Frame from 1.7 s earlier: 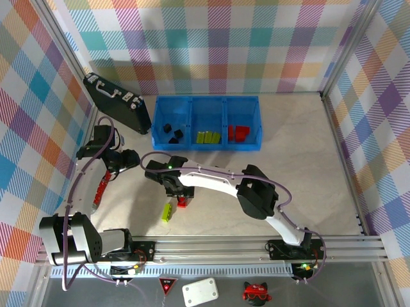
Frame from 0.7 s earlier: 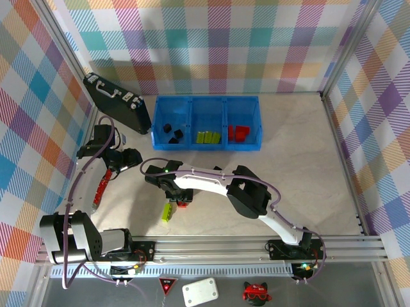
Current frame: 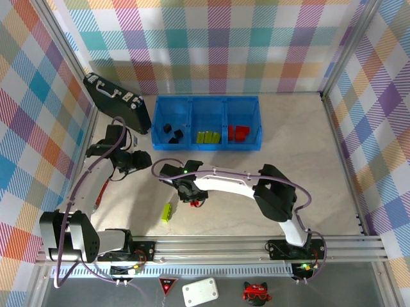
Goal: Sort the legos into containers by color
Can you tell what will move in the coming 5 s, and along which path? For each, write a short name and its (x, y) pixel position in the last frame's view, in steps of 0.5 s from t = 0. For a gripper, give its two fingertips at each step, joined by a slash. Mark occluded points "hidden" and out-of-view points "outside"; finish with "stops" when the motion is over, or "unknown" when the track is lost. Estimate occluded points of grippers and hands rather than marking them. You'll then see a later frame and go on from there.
red lego brick: (195, 201) (216, 180) (234, 153) (240, 134) (246, 132) (250, 137) hidden hidden hidden hidden hidden
robot's left gripper: (138, 167)/(148, 164) (139, 155)/(149, 152) (139, 154)/(149, 152) (139, 153)/(150, 151) (139, 153)/(150, 151) (139, 153)/(150, 151) (140, 153)/(150, 151) (144, 155)/(154, 153) (151, 170)/(162, 167) (153, 188)/(165, 186) (155, 206)/(168, 205)
robot's right gripper: (191, 196)/(198, 195) (211, 180)/(218, 180) (231, 149)/(239, 150) (239, 128)/(246, 129) (246, 130)/(252, 130) (246, 131)/(256, 130) (244, 123)/(255, 123) (232, 132)/(244, 133) (233, 137)/(244, 138) (234, 144)/(245, 145) (234, 146)/(245, 147)

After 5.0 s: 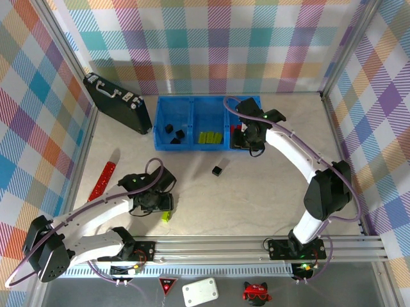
lime green lego brick: (167, 212) (167, 212) (173, 205) (182, 192) (195, 167) (209, 143) (209, 135) hidden (203, 133) stops
robot's left gripper: (155, 206)/(168, 205) (161, 210)/(172, 210) (165, 210)/(171, 210) (181, 189)/(186, 189) (201, 162)/(205, 162) (208, 139)/(211, 139) (206, 128)/(209, 129) (199, 126)/(202, 127) (197, 130)/(203, 131) (197, 130)/(204, 131) (194, 120)/(201, 121)
robot's right gripper: (234, 146)/(245, 147) (234, 146)/(245, 147) (235, 147)/(246, 148) (241, 148)/(252, 149) (248, 151)/(258, 153) (252, 152)/(262, 154) (253, 154)/(264, 156) (254, 154)/(264, 156) (254, 157)/(265, 158) (253, 156)/(264, 158) (249, 160)/(260, 161)

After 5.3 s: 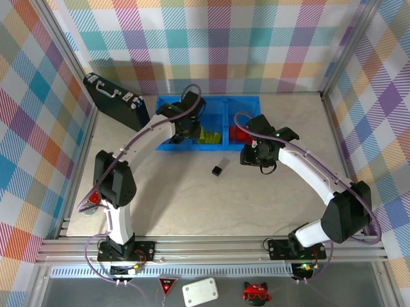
black lego brick: (217, 171) (217, 171) (217, 171) (217, 171) (217, 171) (216, 170) (206, 163) (193, 155) hidden hidden hidden
robot's left gripper: (185, 132)/(193, 132) (158, 147)/(165, 146) (144, 152)/(151, 151) (144, 149)/(152, 148) (144, 149)/(151, 147) (144, 149)/(151, 147) (144, 149)/(151, 147) (143, 149)/(151, 147) (142, 148)/(149, 147) stops
robot's right gripper: (244, 161)/(255, 162) (233, 170)/(243, 170) (218, 173)/(229, 170) (212, 171)/(222, 166) (211, 171)/(220, 166) (212, 172)/(219, 167) (200, 163)/(207, 159) (181, 147)/(188, 144) (166, 133)/(172, 131) (163, 133)/(172, 131) (163, 130)/(174, 128)

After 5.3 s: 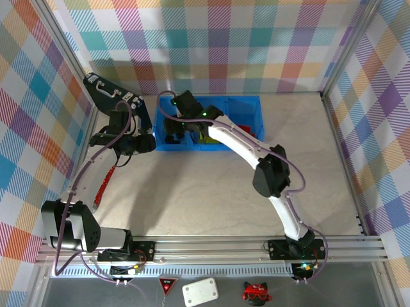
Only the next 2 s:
robot's left gripper: (137, 147)/(151, 144) (129, 149)/(152, 145) (121, 158)/(143, 151) (112, 159)/(135, 153) (125, 155)/(146, 151)
robot's right gripper: (169, 126)/(185, 122) (210, 135)/(232, 131) (263, 142)/(286, 143) (275, 154)/(298, 156) (273, 145)/(295, 146)

